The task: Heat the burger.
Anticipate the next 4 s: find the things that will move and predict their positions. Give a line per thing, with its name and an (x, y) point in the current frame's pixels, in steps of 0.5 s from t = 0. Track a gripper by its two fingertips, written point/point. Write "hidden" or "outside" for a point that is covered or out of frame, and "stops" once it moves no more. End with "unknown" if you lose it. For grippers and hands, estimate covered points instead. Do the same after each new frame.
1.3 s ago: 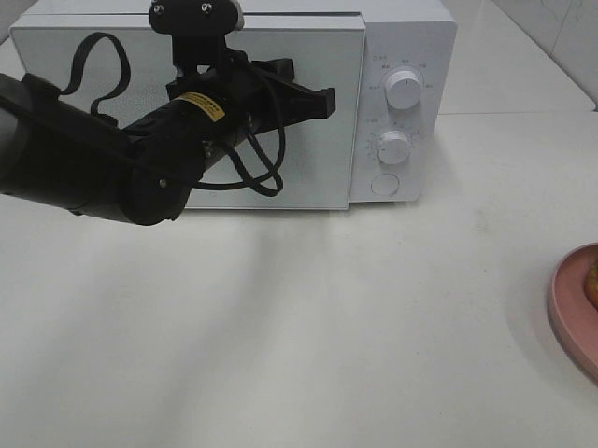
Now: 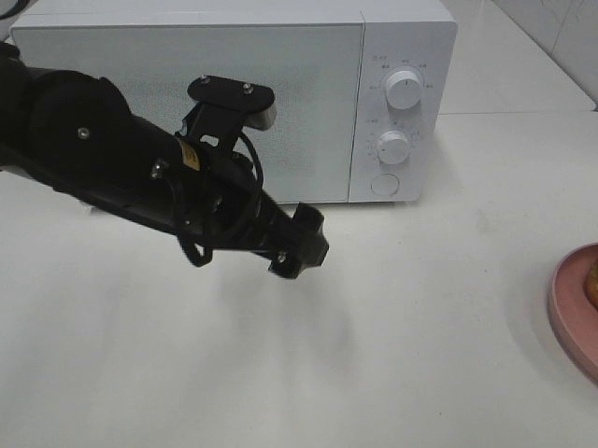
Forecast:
black robot gripper: (324, 254)/(321, 246) (202, 300)/(206, 292) (56, 259)/(64, 250) outside outside outside outside outside outside

